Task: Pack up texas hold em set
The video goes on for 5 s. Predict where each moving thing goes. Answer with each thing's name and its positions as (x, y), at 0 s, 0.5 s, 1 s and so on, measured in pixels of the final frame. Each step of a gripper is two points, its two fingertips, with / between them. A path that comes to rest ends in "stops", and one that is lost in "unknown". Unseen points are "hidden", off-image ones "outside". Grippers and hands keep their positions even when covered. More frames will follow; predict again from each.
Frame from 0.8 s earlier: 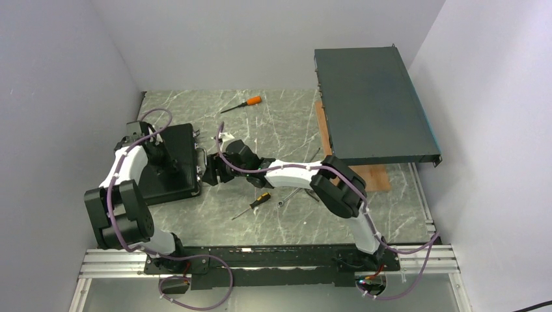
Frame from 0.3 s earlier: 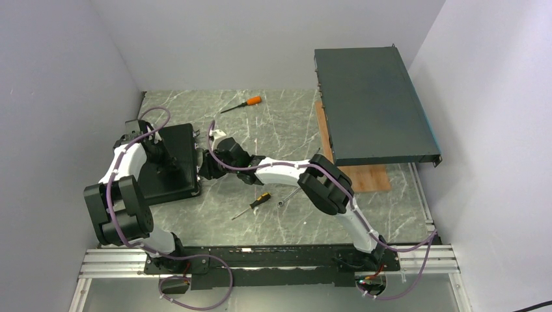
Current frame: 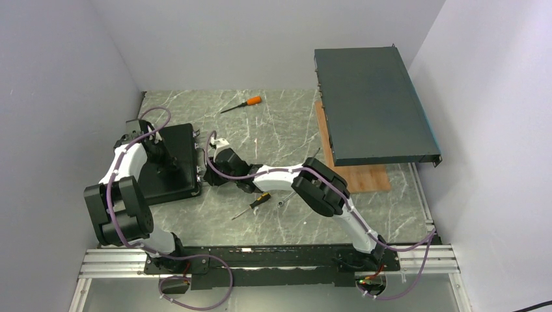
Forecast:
robot's left gripper: (179, 168)/(179, 168) (179, 168)/(179, 168) (181, 167)/(182, 167) (179, 133)/(181, 132) (183, 139)/(185, 137) (182, 139)/(184, 137) (182, 138)/(184, 136) (182, 139)/(186, 135) (198, 131)/(207, 127) (211, 129)/(225, 131) (181, 146)/(201, 154)
robot's right gripper: (206, 178)/(210, 177) (206, 181)/(214, 178) (208, 183)/(220, 178) (199, 150)/(215, 145) (197, 137)/(208, 135) (200, 134)/(205, 134) (204, 135)/(208, 138) (205, 136)/(215, 139) (239, 160)/(257, 156) (250, 182)/(271, 170) (289, 173)/(309, 158)

